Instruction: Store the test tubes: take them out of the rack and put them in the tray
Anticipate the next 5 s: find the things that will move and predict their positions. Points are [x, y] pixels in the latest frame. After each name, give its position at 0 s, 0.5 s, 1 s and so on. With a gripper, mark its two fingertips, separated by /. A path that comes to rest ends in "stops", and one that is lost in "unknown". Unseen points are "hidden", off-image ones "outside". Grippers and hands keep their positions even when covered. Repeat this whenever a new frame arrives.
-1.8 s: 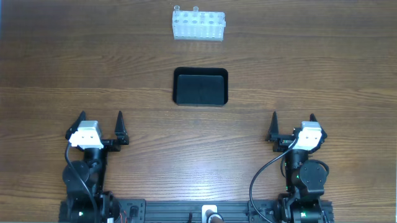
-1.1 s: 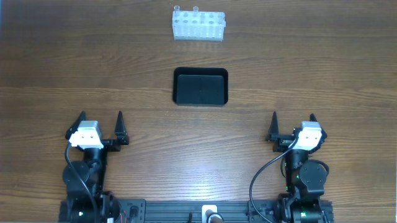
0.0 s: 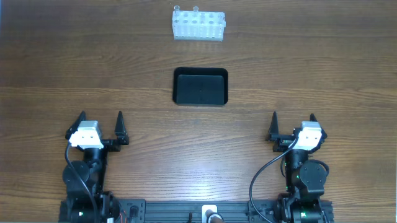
left gripper: [83, 111]/[120, 111] [83, 111]/[120, 111] [78, 84]/[118, 86] [105, 44]/[141, 46] [147, 5]/[175, 6] [162, 5]/[185, 5] [168, 6]/[183, 7] [173, 7]/[182, 8] [176, 8]/[182, 9] [177, 8]/[182, 9] outside

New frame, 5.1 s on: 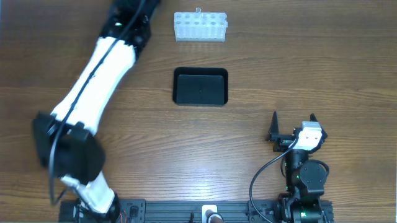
clear test tube: hidden [176, 53] [184, 74] [184, 82] [184, 87] stops
left gripper: outside [173, 45]/[179, 45] [182, 66]/[188, 66] [181, 73]/[188, 73] [179, 65]/[187, 65] [175, 32]/[187, 32] [170, 0]/[187, 0] [182, 2]/[197, 3] [185, 6]/[198, 7] [188, 6]/[200, 7] [191, 6]/[201, 7]

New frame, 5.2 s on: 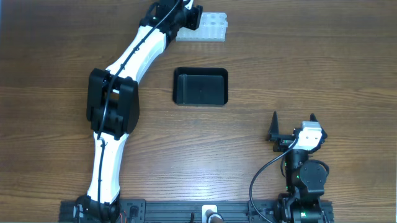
clear test tube: hidden hidden hidden hidden hidden hidden [190, 77] [191, 79] [192, 86] [193, 89] [194, 89]
left gripper: [191, 6]/[201, 7] [194, 7]/[202, 8] [196, 8]/[202, 9] [196, 7]/[202, 8] [196, 1]/[202, 2] outside [187, 67]/[193, 67] [188, 70]/[194, 70] [189, 74]/[195, 74] [189, 77]/[196, 77] [189, 78]/[199, 78]

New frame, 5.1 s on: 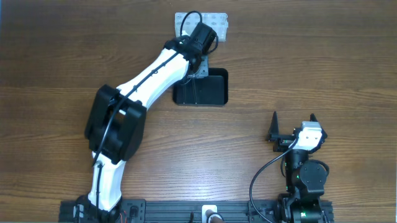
left gripper: [189, 78]/[199, 78] outside outside [68, 89]/[110, 85] [72, 94]/[113, 91] [79, 102]/[117, 100] [85, 110]/[122, 109] stops
right gripper: [275, 111]/[312, 113] [275, 111]/[312, 113] [275, 111]/[312, 113] [275, 111]/[312, 113] [275, 111]/[312, 113] [275, 111]/[312, 113] [275, 111]/[312, 113] [275, 111]/[312, 113] [275, 111]/[313, 112] [269, 94]/[308, 94] [249, 59]/[289, 59]

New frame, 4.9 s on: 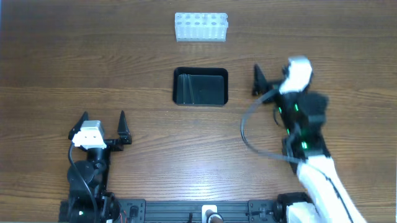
right gripper: [256, 64]/[298, 63] [218, 42]/[256, 40] [188, 22]/[224, 21] [190, 15]/[225, 14] [197, 18]/[221, 17] [205, 19]/[217, 19] [208, 20]/[215, 20] [208, 20]/[215, 20] [207, 16]/[214, 16] [210, 11]/[218, 11] [211, 41]/[219, 41]

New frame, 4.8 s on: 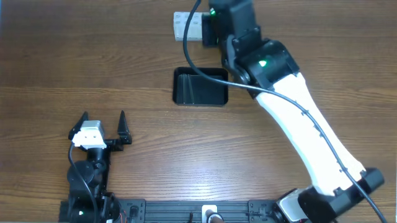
clear test tube: hidden [205, 82] [204, 85] [203, 89] [204, 90] [206, 90] [213, 90] [218, 90] stops
right gripper: [217, 19]/[226, 19] [202, 74]/[208, 74] [201, 77]/[207, 77] [200, 80]/[207, 80] [199, 80]/[208, 80] [200, 69]/[215, 69] [209, 26]/[239, 25] [211, 8]/[244, 7] [216, 13]/[238, 12] [219, 15]/[231, 14] [218, 14]/[226, 14]

